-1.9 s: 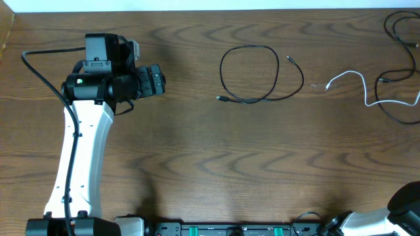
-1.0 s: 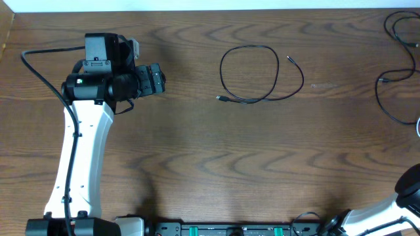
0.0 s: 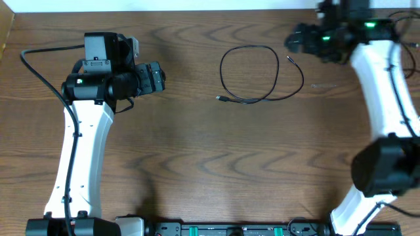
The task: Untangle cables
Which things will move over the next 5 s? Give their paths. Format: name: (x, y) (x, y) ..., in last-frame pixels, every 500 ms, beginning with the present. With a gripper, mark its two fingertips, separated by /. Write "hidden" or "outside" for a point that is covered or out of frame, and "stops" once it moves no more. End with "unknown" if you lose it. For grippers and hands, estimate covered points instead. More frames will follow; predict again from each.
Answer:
short black cable: (259, 79) (259, 79) (259, 79) (259, 79) (254, 79) (261, 75) (370, 49) (398, 49) (388, 58) stops
robot's right gripper: (283, 44)/(312, 51) (249, 72)/(264, 83) (249, 88)/(259, 98) (254, 94)/(264, 103) (259, 96)/(260, 98) (264, 77)/(264, 77) (408, 26)/(408, 26) (418, 16)/outside (419, 16)/outside (318, 74)/(355, 69) (308, 107)/(346, 99)

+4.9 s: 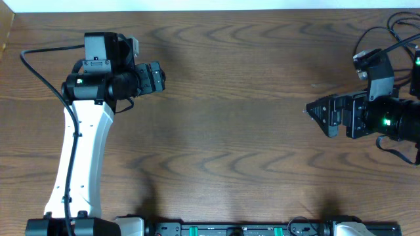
robot's left gripper: (134, 82)/(163, 75) (134, 82)/(163, 75) (134, 82)/(163, 75) (134, 82)/(163, 75) (134, 82)/(163, 75) (134, 82)/(163, 75) (134, 82)/(163, 75) (129, 82)/(159, 75) (122, 102)/(153, 98) (116, 123)/(149, 121) (116, 135)/(148, 132)
robot's right gripper: (308, 107)/(345, 99) (297, 106)/(332, 95) (314, 135)/(354, 127) (314, 128)/(354, 122) (314, 127)/(355, 121) (308, 134)/(346, 128) stops

